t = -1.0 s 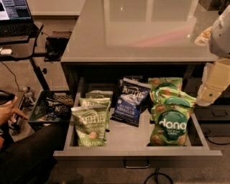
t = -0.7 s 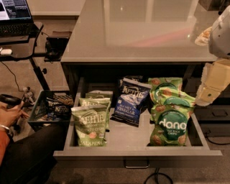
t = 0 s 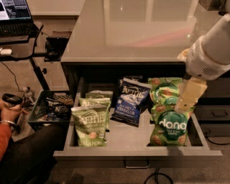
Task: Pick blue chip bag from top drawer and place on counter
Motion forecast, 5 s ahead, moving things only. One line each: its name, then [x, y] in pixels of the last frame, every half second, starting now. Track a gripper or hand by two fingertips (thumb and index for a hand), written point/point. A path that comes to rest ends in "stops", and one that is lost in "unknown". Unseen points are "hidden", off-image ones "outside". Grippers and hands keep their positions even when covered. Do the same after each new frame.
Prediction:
black handheld controller: [11, 103] [10, 101] hidden [3, 98] [3, 97] [3, 99] [4, 101] [5, 102] [8, 103] [10, 103] [11, 104]
robot gripper: [179, 111]/[178, 58] [165, 112]/[167, 64] [158, 114]/[162, 66] [151, 115]/[157, 70] [139, 115]/[148, 76] [135, 116]/[144, 79] [131, 118]/[140, 83] [128, 119]/[136, 85] [127, 121]/[134, 84] [128, 121]/[134, 86] [128, 119]/[133, 88]
human hand on the left: [5, 105]/[23, 101] [1, 96]/[12, 93] [1, 93]/[9, 89] [3, 97]/[15, 93] [3, 97]/[15, 94] [3, 99]/[15, 95] [3, 102]/[15, 96] [4, 103]/[16, 97] [6, 105]/[20, 97] [8, 105]/[23, 99] [8, 106]/[23, 100]

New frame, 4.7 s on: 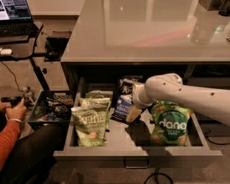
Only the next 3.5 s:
blue Kettle chip bag: [130, 101] [130, 100] [129, 98] [129, 98] [129, 97] [131, 95] [134, 87] [137, 80]
dark blue chip bag: [132, 93] [133, 92] [134, 91] [134, 90] stops
black handheld controller: [11, 103] [11, 104] [11, 105] [8, 100] [5, 95] [2, 88] [0, 85] [0, 86]
robot gripper: [129, 121]/[134, 86] [128, 118]/[132, 90] [128, 115]/[131, 93] [128, 112]/[130, 95] [128, 109]/[130, 96] [129, 106]/[131, 96] [132, 100]/[134, 88] [135, 94]/[137, 82]
human hand on the left: [9, 105]/[23, 99] [8, 106]/[24, 100] [8, 106]/[24, 102] [6, 102]/[19, 98] [3, 97]/[14, 94] [1, 91]/[8, 88] [0, 89]/[4, 86] [0, 91]/[3, 87]

